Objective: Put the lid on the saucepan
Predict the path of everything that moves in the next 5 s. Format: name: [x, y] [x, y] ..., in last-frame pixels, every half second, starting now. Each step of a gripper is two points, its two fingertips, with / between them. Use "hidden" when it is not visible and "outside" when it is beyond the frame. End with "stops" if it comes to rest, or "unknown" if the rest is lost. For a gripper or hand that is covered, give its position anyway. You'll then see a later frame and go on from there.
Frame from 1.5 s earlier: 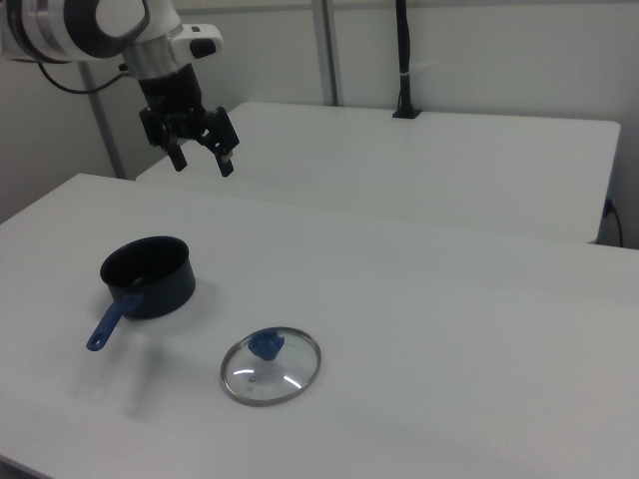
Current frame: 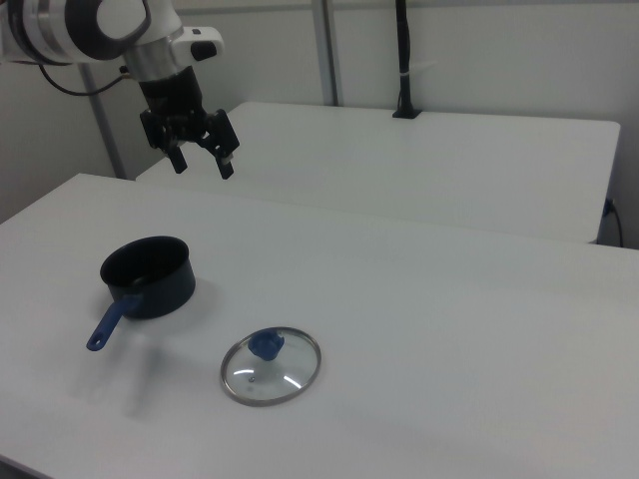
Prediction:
glass lid with blue knob: [271, 364] [271, 364] [271, 364] [270, 364] [269, 363] [267, 362] [264, 355] [247, 321] [189, 281] [132, 241] [131, 247]
gripper: [229, 176]/[186, 171] [238, 194]/[187, 195] [283, 256]/[226, 265] [312, 315]/[267, 305] [294, 342]/[261, 323] [285, 349]/[253, 331] [276, 356]/[253, 342] [261, 311]/[238, 301] [185, 217]/[162, 211] [138, 231]/[117, 224] [138, 248]/[119, 241]

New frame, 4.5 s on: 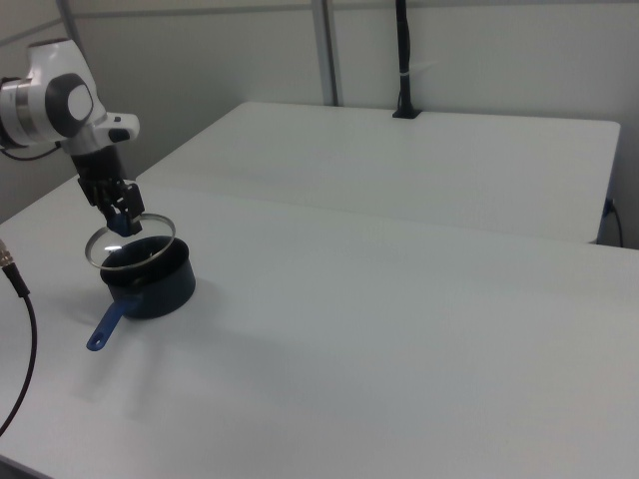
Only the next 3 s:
glass lid with blue knob: [130, 239] [131, 248] [133, 254] [138, 254] [144, 254] stops
gripper: [138, 232]/[117, 225] [139, 248]/[120, 241] [142, 247]/[123, 241] [155, 246]/[134, 240] [160, 214]/[134, 206] [182, 165]/[150, 156] [217, 180]/[178, 172]

